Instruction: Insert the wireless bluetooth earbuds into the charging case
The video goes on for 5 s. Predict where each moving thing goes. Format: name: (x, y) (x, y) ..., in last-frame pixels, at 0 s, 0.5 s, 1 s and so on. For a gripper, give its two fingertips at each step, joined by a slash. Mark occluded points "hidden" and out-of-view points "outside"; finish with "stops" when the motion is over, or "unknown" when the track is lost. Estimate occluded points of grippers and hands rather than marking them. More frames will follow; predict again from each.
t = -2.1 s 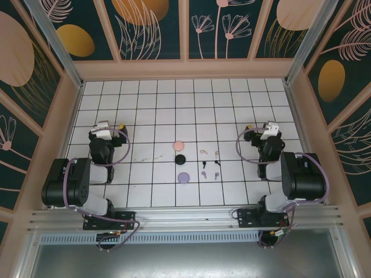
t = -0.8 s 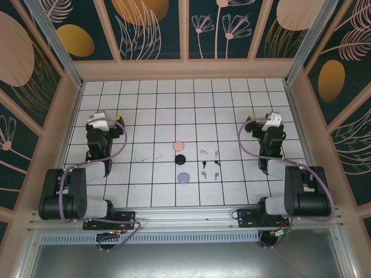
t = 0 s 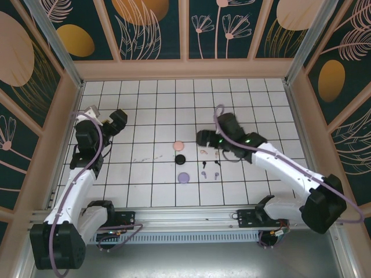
purple charging case: (184, 178) (184, 178) (184, 178) (184, 178) (183, 178) (183, 180) hidden (174, 120) stops
robot's left gripper: (109, 120)/(122, 111) (122, 133)/(135, 123) (117, 131)/(130, 119) (117, 132)/(130, 120) (115, 132)/(127, 119) (117, 130)/(128, 118) (130, 136)/(139, 129) (153, 130)/(159, 129) (167, 125)/(172, 125) (171, 120)/(174, 121) (171, 120)/(174, 120)
robot's right gripper: (200, 137)/(217, 138) (179, 174)/(196, 171) (178, 178)/(194, 174) (180, 178)/(192, 175) (181, 178)/(190, 176) (172, 168)/(182, 167) (178, 122)/(186, 125) (170, 115)/(177, 120) stops

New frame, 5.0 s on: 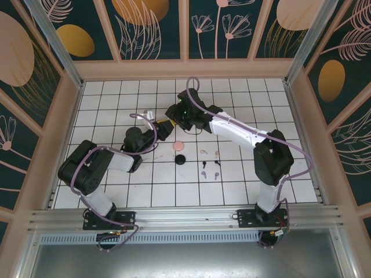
purple charging case: (173, 119) (174, 120) (176, 120) (180, 121) (187, 123) stops
robot's left gripper: (171, 120)/(174, 120) (172, 121)/(174, 121) (174, 122)/(176, 122) (177, 118)/(179, 119) (186, 122)/(188, 123) stops
robot's right gripper: (169, 115)/(175, 120) (170, 116)/(177, 121) (170, 108)/(182, 120) (200, 104)/(212, 110) (194, 120)/(204, 117) (191, 123)/(200, 120) (194, 121)/(202, 120) (199, 125)/(205, 123) (197, 124)/(201, 122) (194, 123)/(198, 121) (193, 122)/(194, 122)

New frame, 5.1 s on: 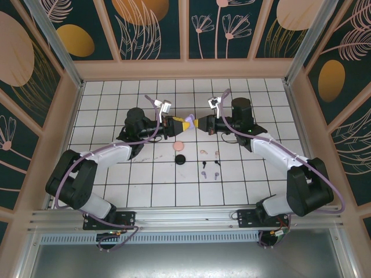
purple charging case: (190, 122) (191, 120) (192, 118) (190, 117) (185, 118) (182, 119) (182, 119) (182, 119) (180, 120) (169, 115) (162, 113)
robot's left gripper: (188, 123)/(189, 124) (182, 119)/(187, 124) (174, 110)/(181, 118) (177, 116)/(182, 122) (179, 119)/(183, 123) (180, 120)/(183, 124) (180, 121)/(182, 123) (181, 121)/(182, 123) (180, 124)/(181, 125) (169, 117)/(170, 119) (158, 121)/(160, 123)
robot's right gripper: (194, 122)/(194, 122) (198, 113)/(198, 113) (200, 111)/(200, 111) (196, 117)/(196, 117) (189, 119)/(189, 119) (186, 118)/(186, 118) (186, 118)/(186, 118) (186, 118)/(186, 118) (185, 118)/(193, 112) (199, 138)/(209, 134) (199, 165)/(209, 162)

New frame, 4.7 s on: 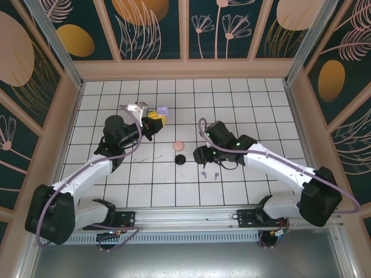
purple charging case: (163, 112) (161, 114) (160, 116) (158, 118) (158, 118) (160, 119) (166, 120) (173, 119) (177, 114) stops
purple earbud: (204, 174) hidden hidden hidden hidden hidden hidden hidden (178, 111) stops
robot's left gripper: (162, 115)/(165, 116) (158, 122)/(160, 124) (158, 120)/(161, 122) (158, 120)/(161, 122) (158, 120)/(161, 122) (159, 120)/(161, 122) (165, 124)/(167, 127) (173, 120)/(176, 123) (178, 116)/(180, 119) stops
robot's right gripper: (197, 156)/(208, 153) (198, 170)/(207, 167) (200, 174)/(208, 172) (201, 174)/(207, 172) (201, 174)/(205, 173) (201, 172)/(204, 171) (193, 124)/(196, 123) (186, 103)/(189, 102) (180, 112)/(182, 111) (178, 114)/(180, 112) (178, 114)/(179, 113)

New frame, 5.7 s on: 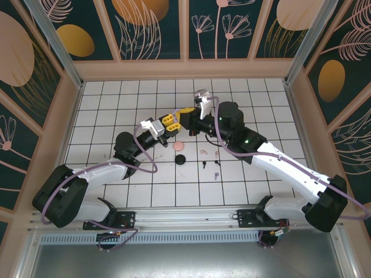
robot's right gripper: (178, 114)/(179, 113) (179, 117)/(180, 116) (174, 122)/(185, 114) (212, 120)/(225, 121) (220, 165)/(230, 168) (217, 172)/(225, 175) (213, 172)/(220, 174) (214, 173)/(220, 175) (214, 172)/(219, 174) (213, 168)/(216, 169) (204, 124)/(206, 125)

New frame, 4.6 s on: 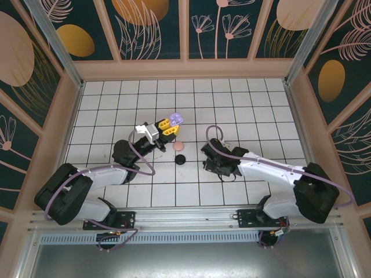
purple charging case: (176, 119) (178, 119) (179, 118) (180, 116) (181, 115) (181, 114) (181, 114) (182, 114) (182, 114) (184, 116) (186, 120)
purple earbud: (174, 118) (176, 118) (177, 117) (178, 115) (179, 114) (179, 113) (179, 113) (179, 113) (180, 112) (181, 115) hidden
robot's left gripper: (176, 122)/(178, 125) (178, 122)/(180, 125) (181, 118)/(183, 121) (181, 117)/(183, 121) (181, 117)/(184, 121) (182, 117)/(184, 121) (182, 117)/(184, 120) (182, 117)/(184, 121) (182, 116)/(184, 119) (184, 119)/(186, 122) (185, 120)/(187, 123)
robot's right gripper: (212, 165)/(215, 166) (203, 113)/(206, 114) (192, 100)/(195, 100) (185, 105)/(187, 105) (184, 108)/(186, 108) (185, 109)/(187, 110) (182, 112)/(184, 112) (180, 112)/(189, 112) (195, 93)/(203, 94) (182, 103)/(183, 103) (201, 119)/(201, 119)

